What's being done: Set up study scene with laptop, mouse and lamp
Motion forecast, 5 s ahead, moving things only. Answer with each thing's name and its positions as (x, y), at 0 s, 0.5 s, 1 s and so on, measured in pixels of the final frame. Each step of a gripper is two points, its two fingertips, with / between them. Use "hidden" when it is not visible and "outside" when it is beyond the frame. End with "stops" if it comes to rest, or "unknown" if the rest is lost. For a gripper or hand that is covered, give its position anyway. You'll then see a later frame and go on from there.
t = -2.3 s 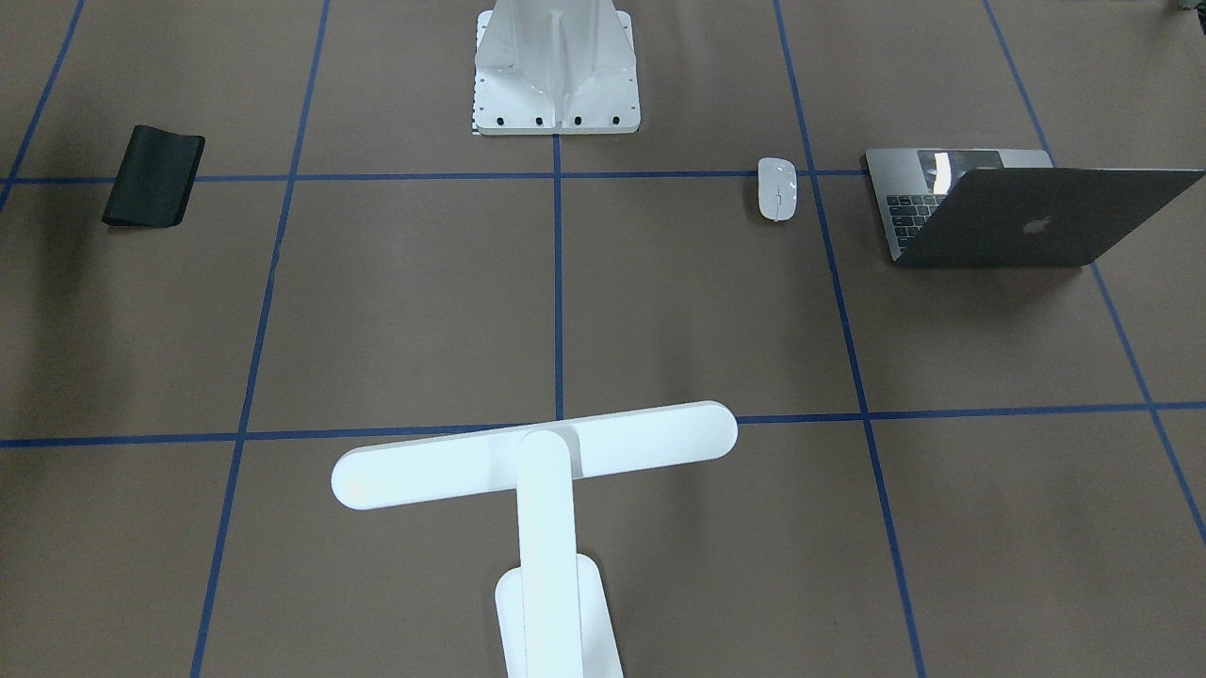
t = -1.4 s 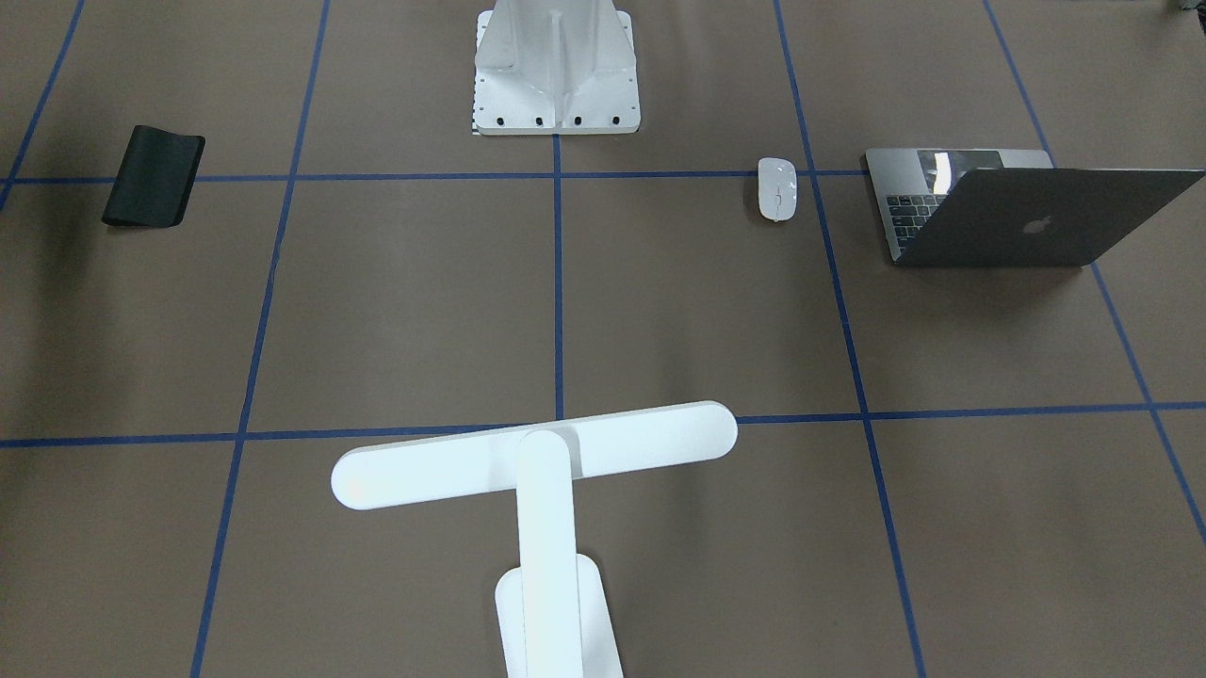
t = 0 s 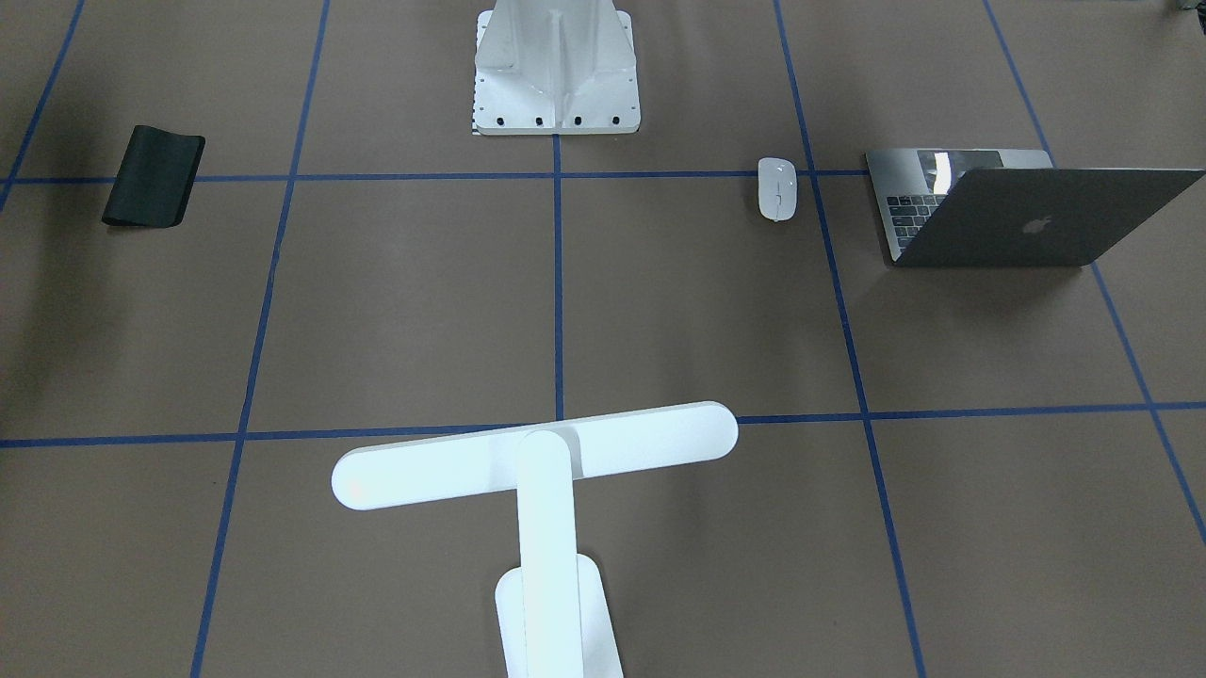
gray laptop: (1018, 209) (1018, 209) (1018, 209) (1018, 209) (1018, 209) (1018, 209) (1001, 199) (983, 189) (963, 180) (939, 173) (910, 177)
robot's left gripper: outside (1176, 132)/(1181, 184) (1115, 147)/(1121, 203) (1089, 155)/(1095, 212) (1079, 156)/(1086, 212) (1069, 184)/(1075, 208) (1054, 197)/(1055, 200) (1031, 183)/(1031, 186) (1014, 174)/(1014, 178) (984, 169)/(984, 173) (950, 162)/(950, 166)

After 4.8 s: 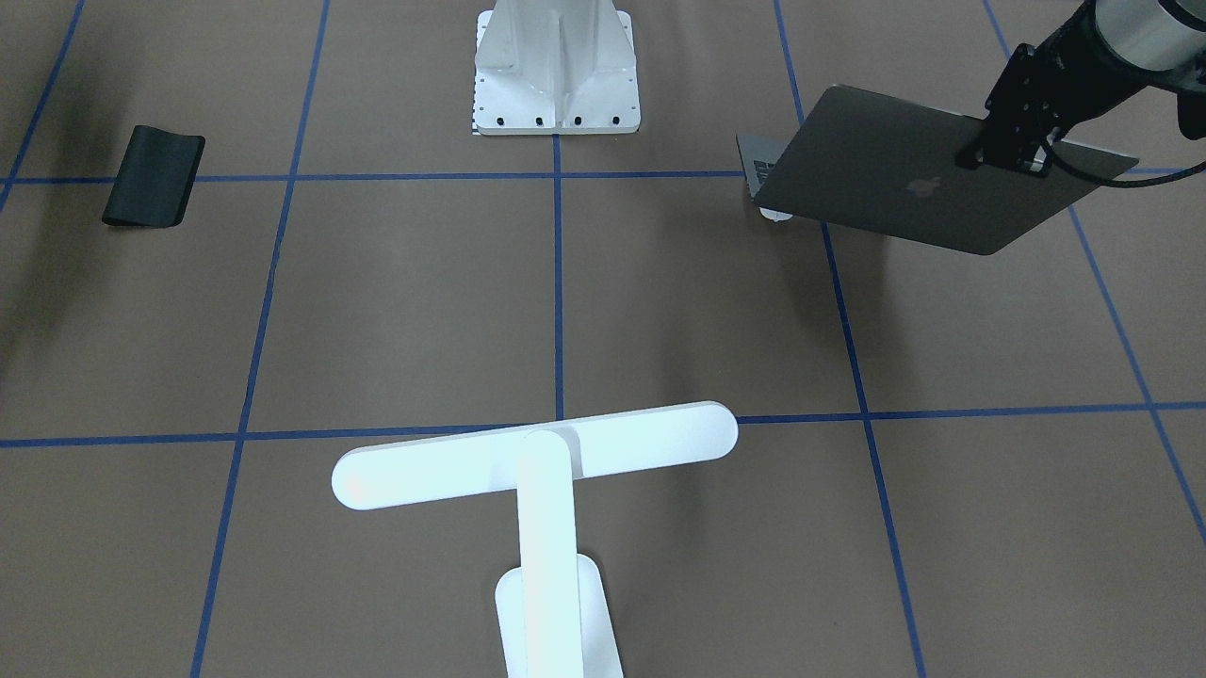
gray laptop: (925, 169) (888, 186) (826, 239) (760, 297) (708, 346) (687, 371) (676, 370) (665, 370) (655, 371) (647, 386) (638, 401)
robot's left gripper: (964, 160)/(964, 164) (927, 175)/(926, 180) (850, 218)/(850, 223) (785, 283)/(785, 287) (740, 329)/(741, 334) (714, 367)/(714, 372) (685, 377)/(685, 381) (685, 378)/(685, 383) (674, 381)/(674, 385) (670, 402)/(670, 406) (660, 420)/(660, 425)

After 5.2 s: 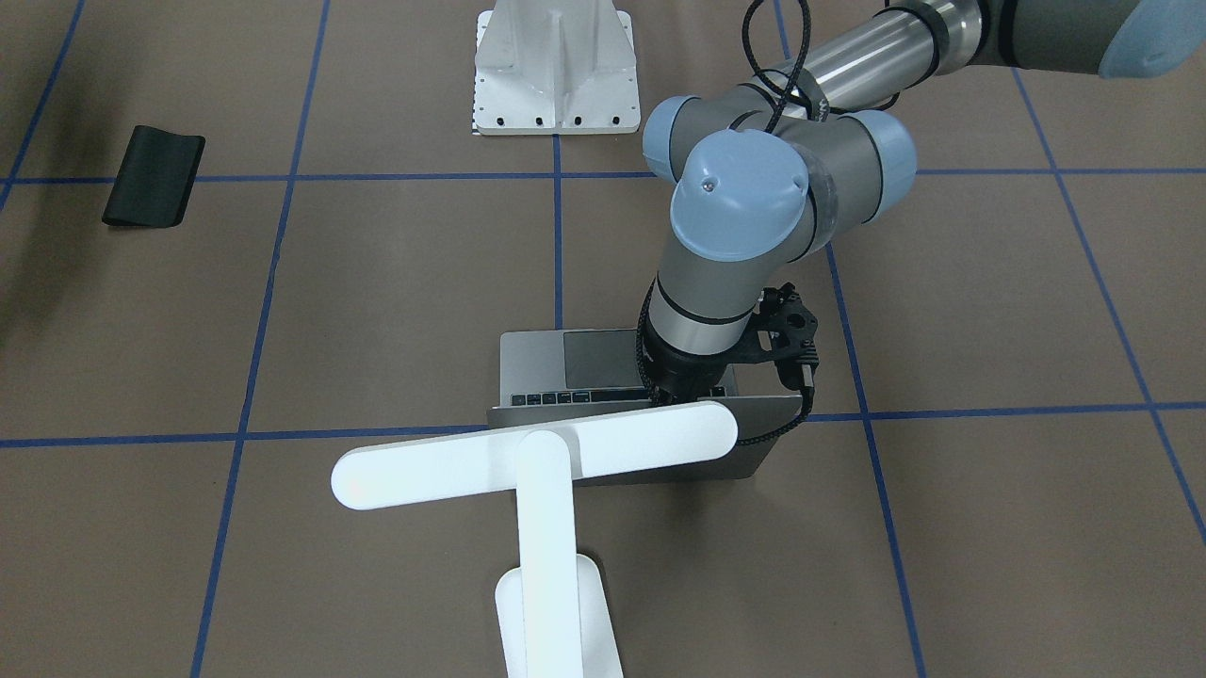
robot's left gripper: (658, 428)/(658, 432) (653, 429)/(654, 433) (648, 429)/(648, 433) (650, 430)/(650, 434) (653, 420)/(654, 445) (664, 386)/(665, 447) (729, 310)/(718, 378) (838, 235)/(794, 277) (951, 212)/(884, 232) (1039, 204)/(963, 210) (1053, 202)/(974, 201)
robot's right gripper: outside outside outside outside outside outside outside outside outside outside (31, 176)/outside

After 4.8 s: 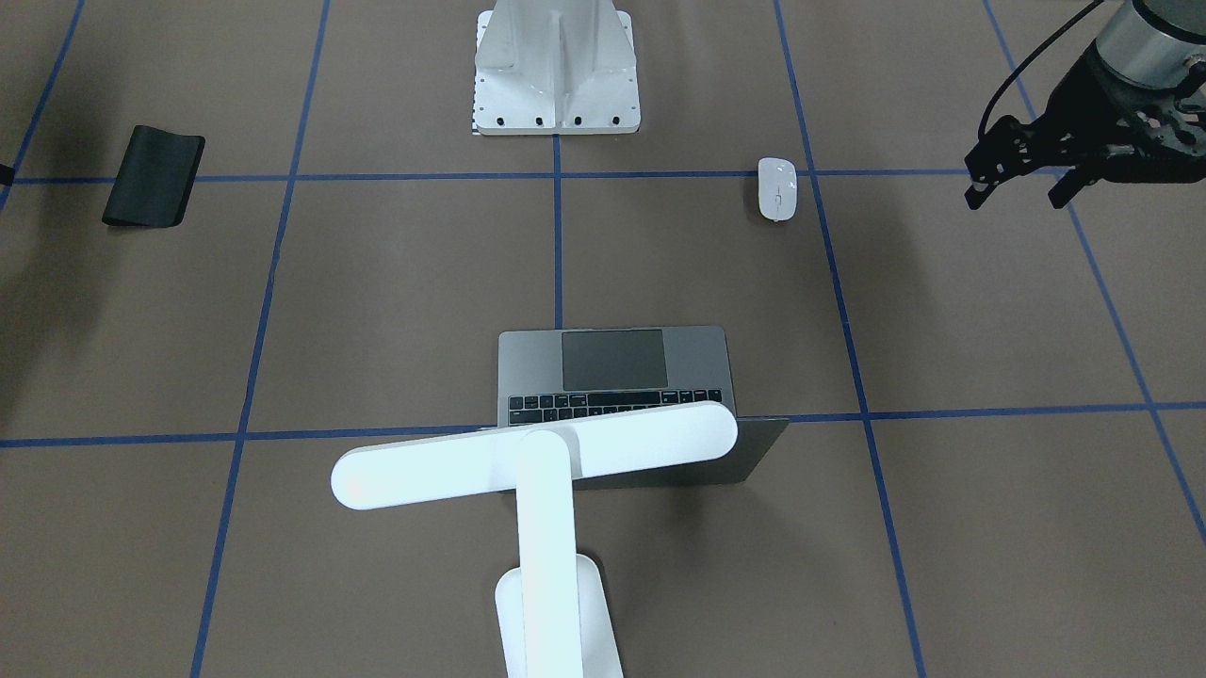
black mouse pad: (154, 177) (154, 177) (154, 177) (154, 177) (154, 177) (154, 177) (154, 177) (158, 175) (173, 169) (194, 168) (228, 185)
robot's left gripper: (1051, 203)/(973, 204) (1055, 200)/(976, 197) (1058, 198)/(979, 193) (1063, 194)/(983, 189) (1063, 189)/(983, 184) (1065, 182)/(985, 176) (1066, 181)/(986, 175) (1067, 181)/(987, 175) (1067, 181)/(987, 175) (1068, 181)/(987, 175) (1097, 182)/(1014, 176)
robot's right gripper: (9, 177)/outside (51, 171)/outside (81, 160)/(28, 167) (100, 155)/(48, 165) (118, 171)/(69, 182) (133, 188)/(86, 199) (146, 188)/(100, 200) (151, 187)/(110, 199) (143, 188)/(138, 189) (158, 174)/(157, 175) (189, 171)/(189, 172)

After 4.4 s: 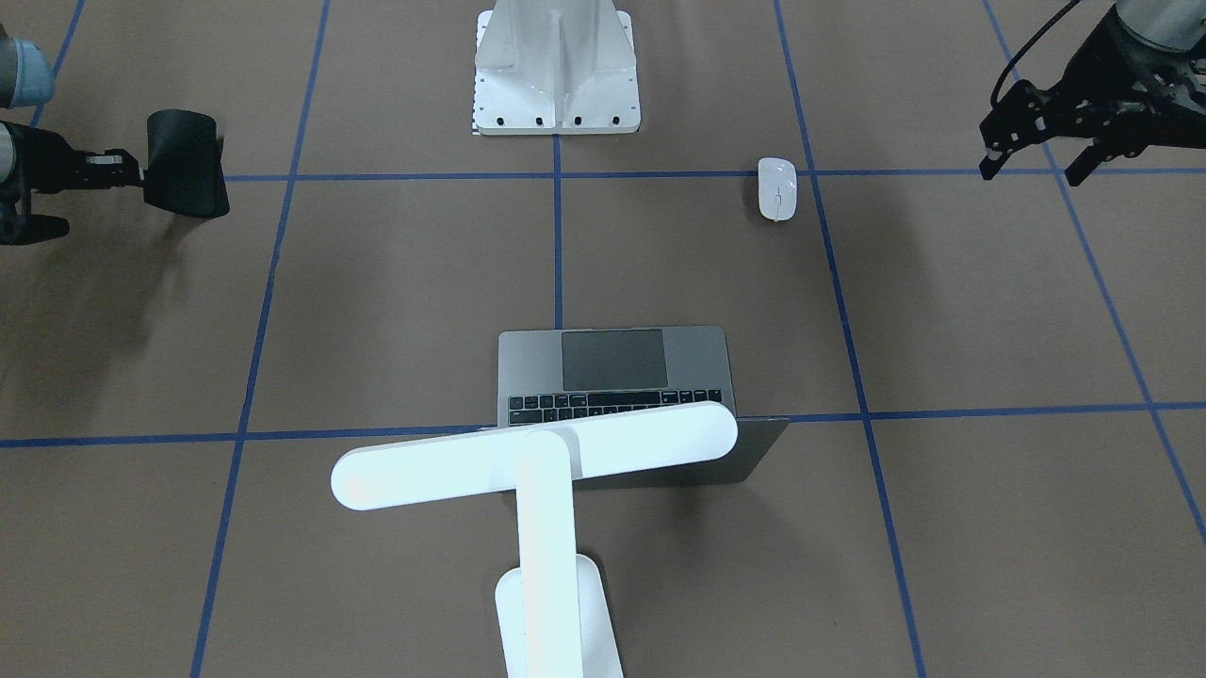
black mouse pad: (185, 164) (219, 180) (253, 197) (287, 213) (306, 231) (324, 247) (342, 255) (359, 264) (381, 286) (404, 345) (403, 345)
robot's left gripper: (1067, 181)/(987, 175) (1089, 183)/(1007, 176) (1112, 183)/(1028, 176) (1142, 190)/(1055, 183) (1152, 187)/(1065, 180) (1158, 183)/(1071, 175) stops
robot's right gripper: (151, 180)/(151, 180) (178, 167)/(177, 167) (218, 193)/(218, 194) (254, 213)/(253, 213) (267, 233)/(266, 233) (295, 243)/(294, 243) (314, 251)/(313, 251) (340, 259)/(338, 259) (348, 265)/(345, 265) (375, 270)/(309, 260) (363, 268)/(283, 255)

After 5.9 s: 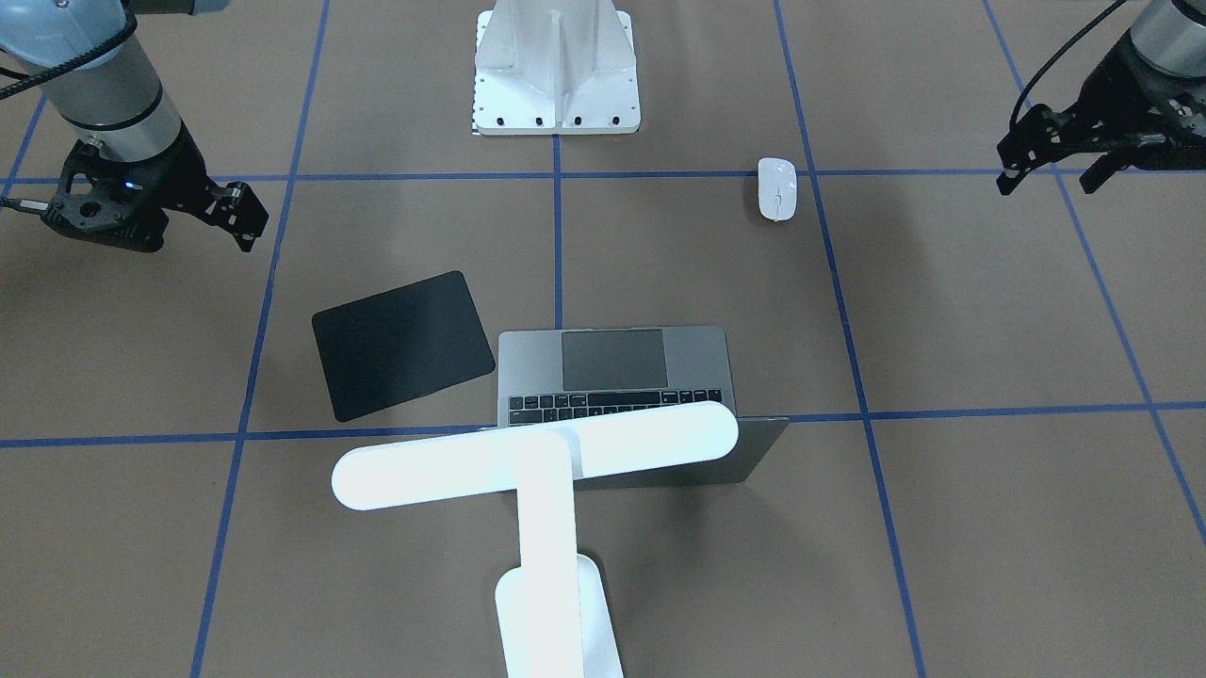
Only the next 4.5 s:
robot's left gripper: (1082, 188)/(1004, 190) (984, 199)/(912, 203) (893, 202)/(827, 204) (847, 207)/(786, 204) (826, 204)/(767, 197) (821, 202)/(763, 195) (815, 198)/(758, 191) (807, 192)/(751, 186) (803, 192)/(756, 187) (791, 189)/(755, 184)
robot's right gripper: (245, 244)/(165, 228) (158, 214)/(73, 204) (87, 198)/outside (64, 195)/outside (59, 193)/outside stops

